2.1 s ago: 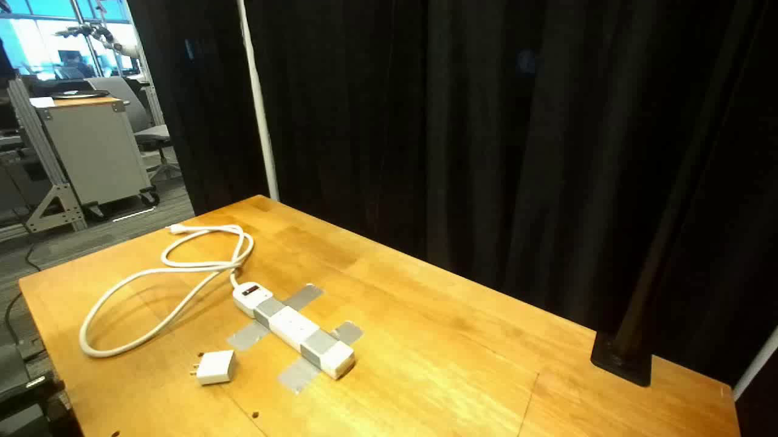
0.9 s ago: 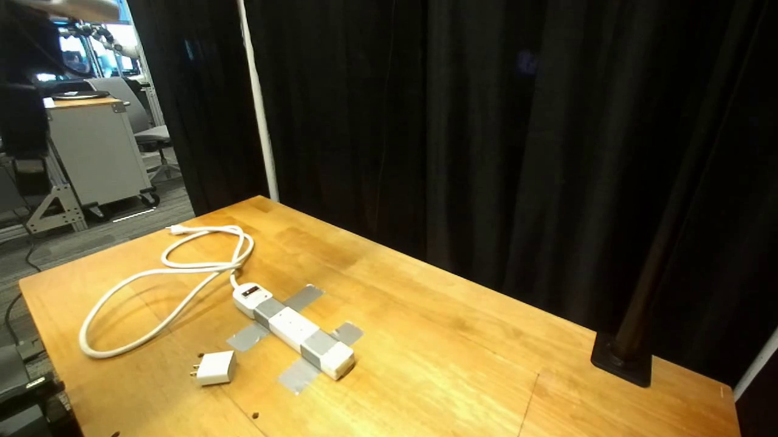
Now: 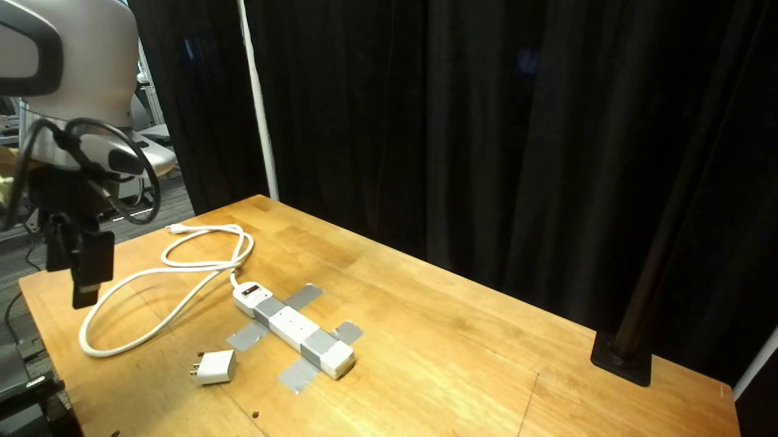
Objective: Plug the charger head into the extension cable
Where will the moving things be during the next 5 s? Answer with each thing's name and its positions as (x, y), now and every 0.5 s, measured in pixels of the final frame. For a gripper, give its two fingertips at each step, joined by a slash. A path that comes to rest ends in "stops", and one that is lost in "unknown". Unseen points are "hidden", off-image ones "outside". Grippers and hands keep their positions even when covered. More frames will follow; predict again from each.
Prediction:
gripper: (86, 305)/(59, 272) (102, 326)/(46, 304) (160, 328)/(88, 319) (203, 329)/(132, 332) (237, 346)/(178, 364) (243, 334)/(204, 364) (224, 328)/(201, 365) (190, 351)/(172, 396) (211, 346)/(188, 388) (231, 339)/(212, 380) (232, 353)/(222, 374)

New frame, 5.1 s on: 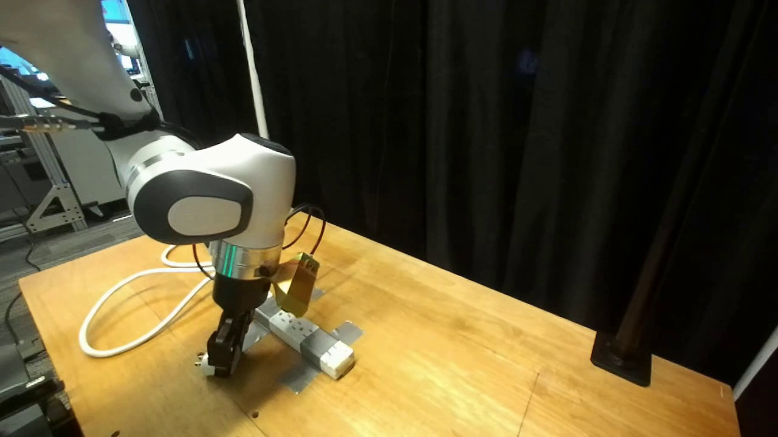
white charger head: (221, 361) (229, 368) (230, 354) (226, 320) (228, 290) (236, 285) (222, 286) (206, 286) (213, 280) (237, 285) (244, 299)
gripper: (233, 355)/(223, 376) (243, 367)/(225, 385) (248, 356)/(219, 370) (244, 320)/(209, 327) (248, 292)/(216, 295) (255, 294)/(231, 294) (233, 292)/(215, 293) (205, 291)/(193, 289) (204, 283)/(198, 274) (238, 296)/(234, 282) (247, 306)/(243, 292)

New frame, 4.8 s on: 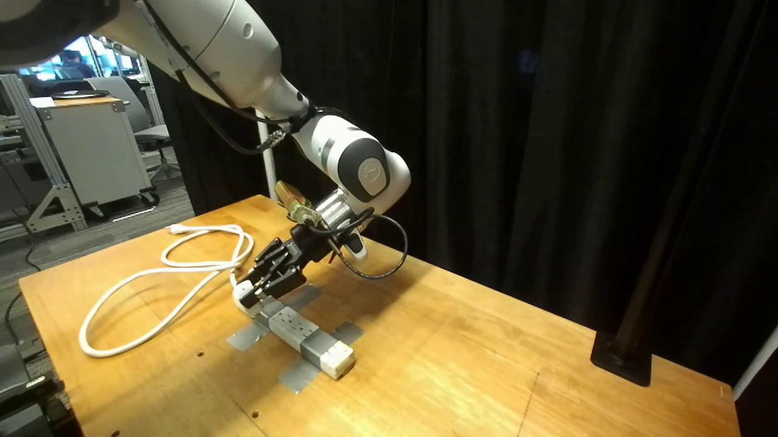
white charger head: (248, 300) (237, 297) (206, 287) (194, 287) (197, 288) (213, 285) (250, 267) (282, 258) (290, 273) (281, 294) (275, 302)
gripper: (244, 307)/(240, 293) (246, 311)/(237, 297) (210, 295)/(191, 284) (202, 289)/(172, 283) (219, 288)/(185, 287) (226, 286)/(192, 288) (261, 269)/(232, 272) (302, 245)/(282, 248) (308, 267)/(289, 272) (298, 284)/(278, 291) (291, 292)/(268, 303)

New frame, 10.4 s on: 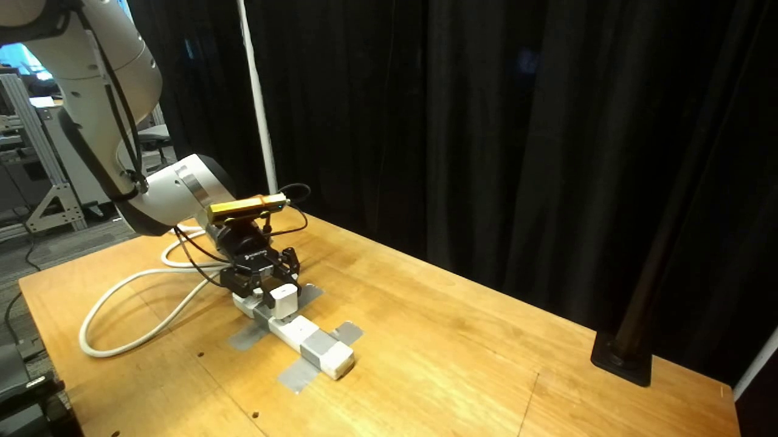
white charger head: (283, 301) (284, 302) (286, 303) (286, 302) (285, 302) (283, 301) (282, 300) (282, 300) (278, 301) (265, 296) (264, 295)
gripper: (299, 292)/(276, 303) (301, 294)/(277, 303) (302, 296)/(279, 305) (302, 295)/(279, 305) (301, 295)/(278, 304) (298, 291)/(276, 301) (297, 291)/(276, 300) (298, 291)/(276, 301) (297, 292)/(274, 301) (281, 287)/(255, 296) (281, 286)/(256, 297)

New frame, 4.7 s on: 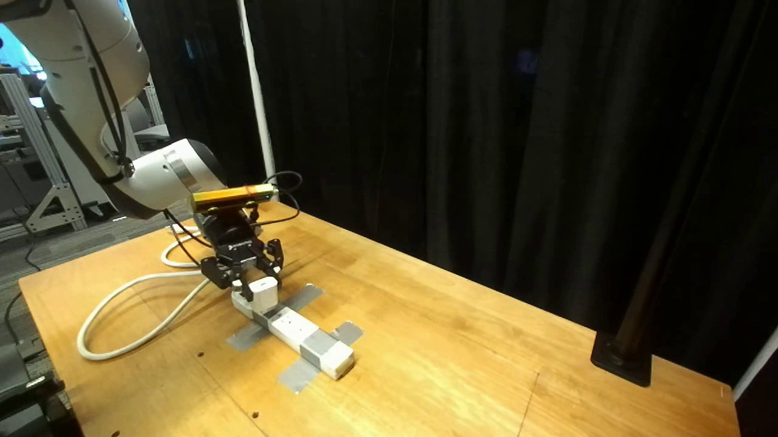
white charger head: (263, 294) (265, 295) (266, 300) (274, 299) (283, 298) (283, 299) (282, 301) stops
gripper: (280, 286)/(255, 296) (282, 286)/(256, 297) (282, 289)/(256, 302) (290, 290)/(266, 304) (299, 288)/(276, 302) (300, 290)/(277, 303) (300, 291)/(276, 303) (298, 293)/(275, 305) stops

